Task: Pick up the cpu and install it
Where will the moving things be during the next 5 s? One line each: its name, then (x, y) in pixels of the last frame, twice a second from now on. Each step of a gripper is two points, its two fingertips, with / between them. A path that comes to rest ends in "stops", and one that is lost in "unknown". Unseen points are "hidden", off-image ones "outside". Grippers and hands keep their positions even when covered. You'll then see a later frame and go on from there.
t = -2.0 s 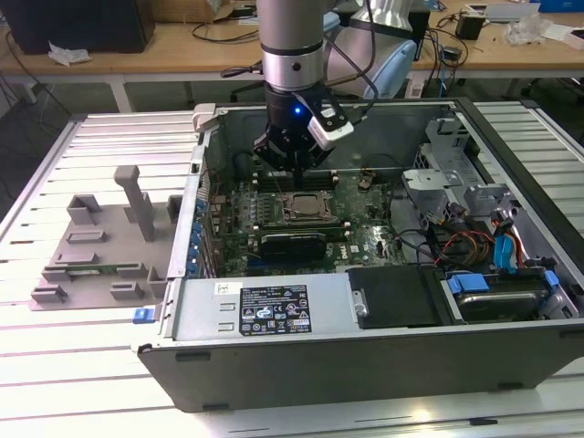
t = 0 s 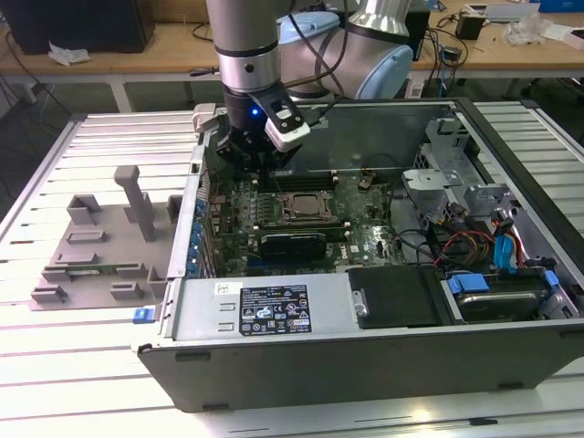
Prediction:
metal CPU socket lever: (277, 183) (278, 182) (278, 182) (278, 182) (278, 182) (293, 182) (300, 184) stops
gripper: (266, 188)/(265, 188) (263, 181)/(262, 181) (260, 173)/(260, 173) (262, 169)/(261, 169) (274, 168)/(273, 168) (286, 169)/(285, 169) (288, 169)/(288, 169) (288, 171)/(288, 171) (289, 174)/(289, 174) (296, 176)/(296, 176) (310, 179)/(310, 179)

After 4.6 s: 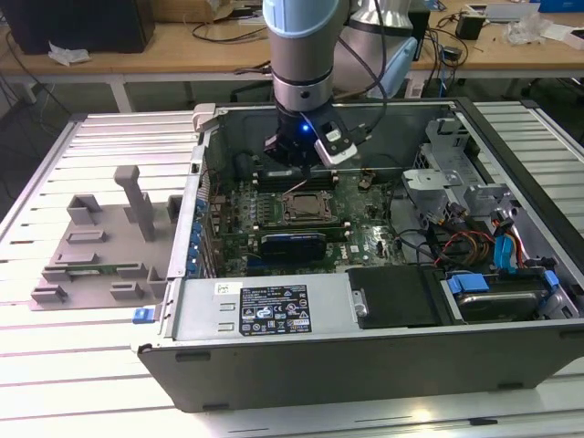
gripper: (300, 177)/(300, 177) (311, 180)/(311, 180) (310, 182)/(310, 182) stops

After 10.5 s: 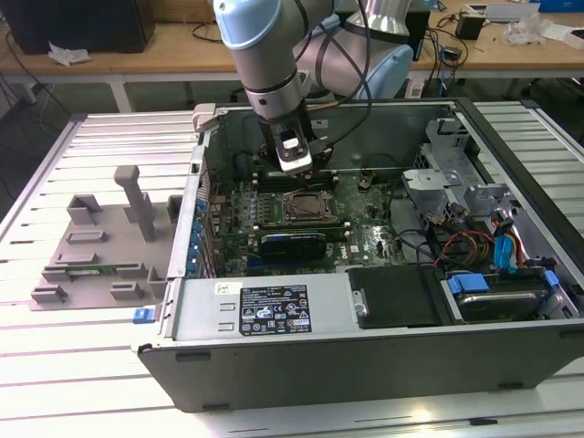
gripper: (306, 186)/(306, 186) (307, 187)/(306, 187) (308, 189)/(308, 189) (311, 189)/(311, 189) (314, 189)/(314, 189) (315, 190)/(315, 189) (316, 191)/(316, 191) (316, 190)/(316, 190) (316, 186)/(316, 186) (317, 189)/(317, 189) (317, 193)/(317, 193)

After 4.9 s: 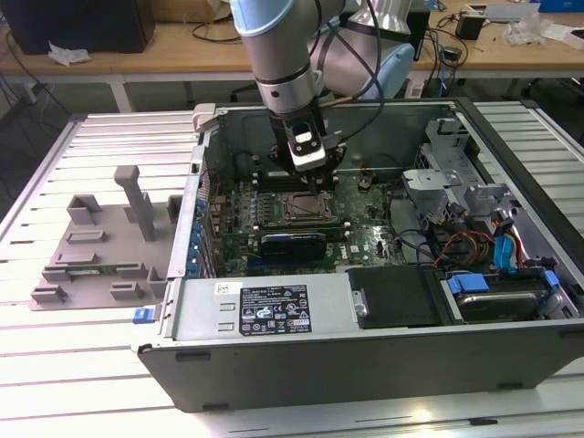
gripper: (317, 192)/(317, 192) (318, 196)/(317, 196) (316, 197)/(315, 197) (306, 199)/(306, 199) (304, 199)/(304, 199) (305, 199)/(305, 199) (308, 199)/(308, 199) (308, 198)/(307, 198) (308, 193)/(308, 193) stops

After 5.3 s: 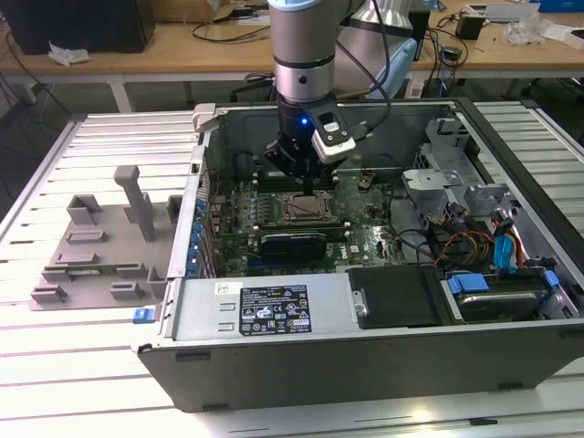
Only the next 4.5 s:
gripper: (309, 194)/(309, 194) (309, 195)/(309, 195) (309, 195)/(309, 195) (309, 195)/(309, 195) (310, 197)/(309, 197) (310, 201)/(310, 201) (310, 204)/(310, 204) (311, 210)/(310, 210) (309, 213)/(309, 213) (307, 215)/(307, 215)

